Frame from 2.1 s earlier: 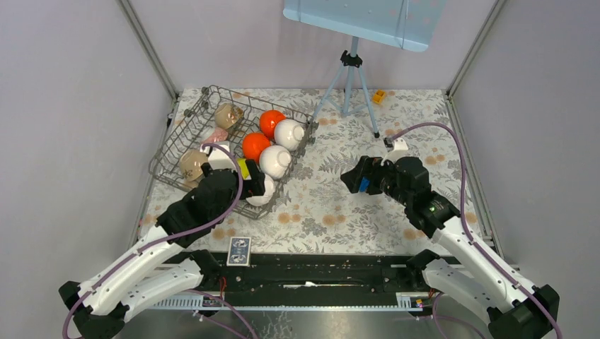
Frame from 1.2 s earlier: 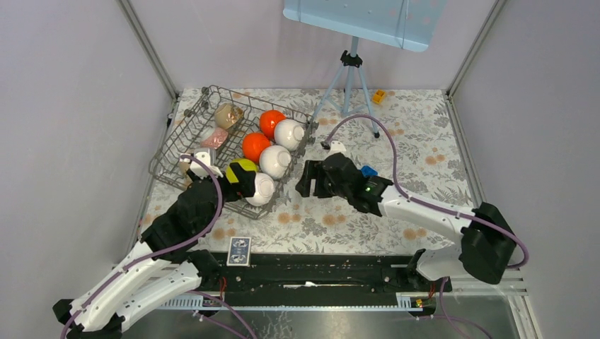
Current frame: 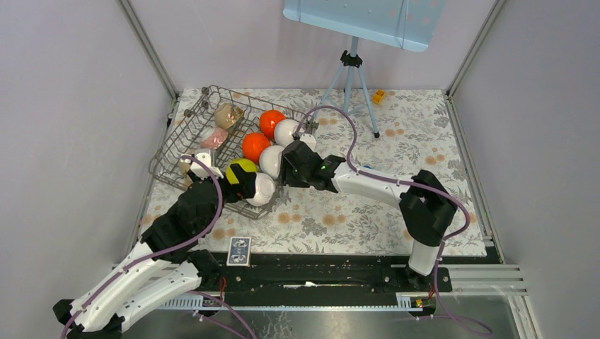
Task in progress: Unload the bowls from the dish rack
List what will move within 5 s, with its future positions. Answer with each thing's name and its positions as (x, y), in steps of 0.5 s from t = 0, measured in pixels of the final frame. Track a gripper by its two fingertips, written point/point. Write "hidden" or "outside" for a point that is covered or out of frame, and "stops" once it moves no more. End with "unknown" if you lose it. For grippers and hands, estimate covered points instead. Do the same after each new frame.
wire dish rack: (232, 151) (232, 151) (232, 151) (234, 153) (253, 164) (274, 176) (289, 184) (295, 188) stops
white bowl: (260, 189) (261, 189) (262, 189) (267, 188) (286, 199) (308, 210) (331, 218) (341, 219) stops
white bowl: (275, 161) (275, 161) (276, 161) (278, 159) (296, 168) (315, 178) (334, 184) (343, 185) stops
white bowl: (289, 134) (289, 134) (289, 133) (289, 131) (304, 139) (320, 148) (336, 153) (342, 154) stops
yellow-green bowl: (242, 173) (242, 173) (243, 173) (248, 174) (266, 186) (284, 199) (305, 207) (315, 210) stops
orange bowl: (256, 146) (256, 146) (256, 146) (258, 147) (274, 157) (291, 167) (308, 175) (316, 177) stops
orange bowl: (273, 124) (273, 124) (272, 123) (271, 122) (284, 130) (298, 140) (313, 146) (319, 148) stops
beige bowl: (228, 116) (228, 116) (227, 116) (224, 118) (236, 129) (249, 141) (263, 149) (269, 153) stops
pink patterned bowl: (213, 139) (213, 139) (213, 140) (214, 142) (228, 154) (244, 167) (260, 177) (266, 182) stops
beige bowl: (193, 165) (193, 165) (193, 166) (196, 170) (213, 185) (232, 202) (252, 212) (261, 215) (261, 215) hidden hidden
robot's left gripper: (227, 175)/(255, 172) (227, 175)/(255, 173) (227, 175)/(255, 173) (227, 175)/(255, 173) (227, 175)/(255, 173) (229, 177)/(257, 174) (239, 179)/(267, 179) (242, 183)/(270, 182) (246, 189)/(273, 188) (291, 208)/(313, 207) (317, 222)/(336, 220)
robot's right gripper: (279, 180)/(292, 181) (281, 180)/(288, 181) (281, 180)/(289, 181) (290, 179)/(291, 179) (308, 184)/(309, 184) (330, 197)/(331, 197) (354, 204)/(355, 204) (362, 205)/(373, 208) (350, 192)/(371, 193) (340, 199)/(358, 200) (343, 204)/(360, 205)

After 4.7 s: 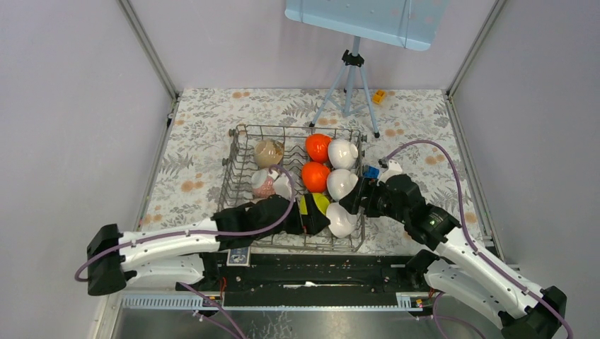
robot's left gripper: (306, 219)/(329, 219) (321, 226)/(336, 223) (326, 227)/(339, 223) (327, 227)/(339, 223) (332, 224)/(342, 222) (336, 223)/(345, 221) (341, 223)/(346, 222) (342, 223)/(347, 223) (344, 222)/(348, 222) (349, 220)/(350, 220) (351, 221)/(351, 221)
robot's right gripper: (340, 201)/(359, 202) (345, 205)/(360, 207) (346, 209)/(359, 210) (345, 211)/(358, 212) (346, 214)/(357, 215) (346, 217)/(356, 218) (348, 217)/(355, 218) stops

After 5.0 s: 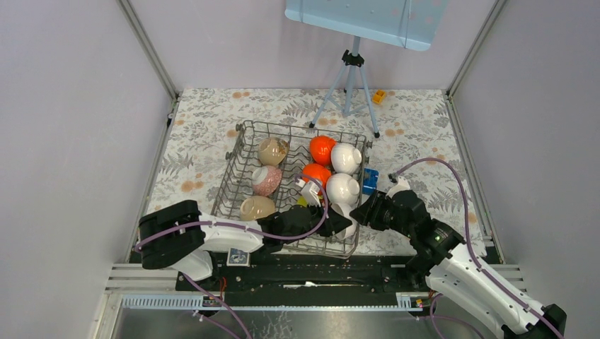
white bowl: (343, 219) (343, 217) (340, 210) (330, 195) (319, 187) (311, 201) (307, 215) (307, 223) (307, 226) (310, 228) (315, 220)
robot's left gripper: (351, 221)/(351, 221) (350, 220)/(350, 220) (351, 216)/(351, 216) (339, 207)/(339, 207) (322, 195)/(322, 195) (311, 227)/(311, 227) (299, 238)/(299, 239) (297, 241)/(297, 241) (297, 245)/(297, 245) (300, 246)/(300, 246) (305, 227)/(299, 260)
robot's right gripper: (350, 213)/(359, 215) (353, 209)/(367, 211) (354, 205)/(369, 207) (370, 180)/(390, 179) (355, 174)/(375, 169) (351, 172)/(370, 166) (329, 196)/(344, 186) (317, 211)/(330, 201) (318, 214)/(325, 208) (324, 214)/(324, 214) (329, 209)/(329, 209)

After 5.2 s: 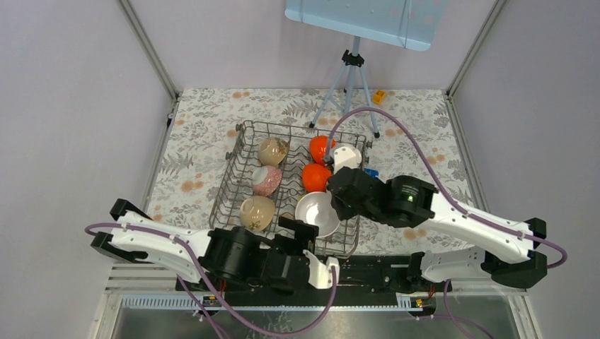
white bowl: (318, 214) (333, 205) (336, 200) (333, 199) (329, 197) (328, 197) (328, 198) (301, 161) (252, 132) (209, 123) (206, 131)
robot's left gripper: (301, 222)/(299, 257) (293, 199)/(316, 232) (295, 181)/(324, 179) (291, 189)/(320, 185) (300, 190)/(314, 189) (307, 193)/(312, 193) (308, 195)/(308, 195) (291, 171)/(291, 171) (229, 129)/(229, 129) (196, 135)/(196, 135) (193, 147)/(193, 147)
robot's right gripper: (334, 203)/(334, 203) (360, 191)/(360, 191) (357, 193)/(357, 193) (349, 191)/(349, 191) (346, 192)/(346, 192) (344, 192)/(344, 192) (338, 194)/(346, 193) (338, 184)/(367, 181) (355, 194)/(381, 189) (355, 208)/(379, 202) (352, 210)/(377, 203)

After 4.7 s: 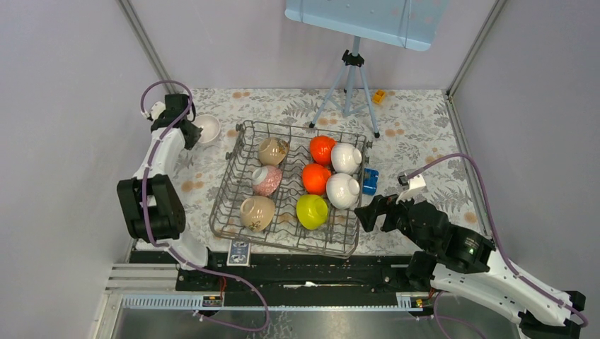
robot's left gripper: (193, 141)/(193, 141) (194, 148)/(194, 148) (195, 144)/(195, 144) (193, 146)/(198, 139) (185, 135)/(199, 114) (229, 140)/(257, 130) (259, 172)/(287, 173) (278, 184)/(302, 185) (289, 194)/(309, 191) (290, 206)/(307, 203) (314, 194)/(329, 191)
robot's right gripper: (355, 209)/(379, 202) (351, 210)/(375, 203) (352, 207)/(377, 202) (353, 204)/(379, 199) (355, 200)/(382, 195) (344, 189)/(372, 185) (345, 178)/(373, 178) (343, 187)/(368, 188) (348, 196)/(368, 197) (344, 199)/(362, 200) (351, 194)/(368, 196)

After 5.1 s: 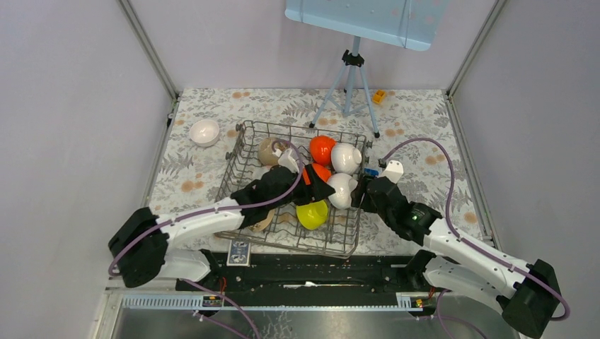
robot's left gripper: (320, 193)/(334, 189) (322, 191)/(337, 185) (326, 189)/(342, 183) (324, 188)/(343, 181) (307, 184)/(328, 178) (287, 215)/(306, 213) (295, 215)/(311, 213) (298, 213)/(309, 211) (304, 212)/(310, 211) (308, 211)/(313, 210) (312, 211)/(315, 210)
robot's right gripper: (352, 193)/(369, 195) (350, 191)/(369, 195) (350, 190)/(370, 194) (351, 190)/(371, 195) (344, 194)/(364, 196) (326, 198)/(341, 198) (320, 201)/(333, 202) (317, 203)/(329, 205) stops

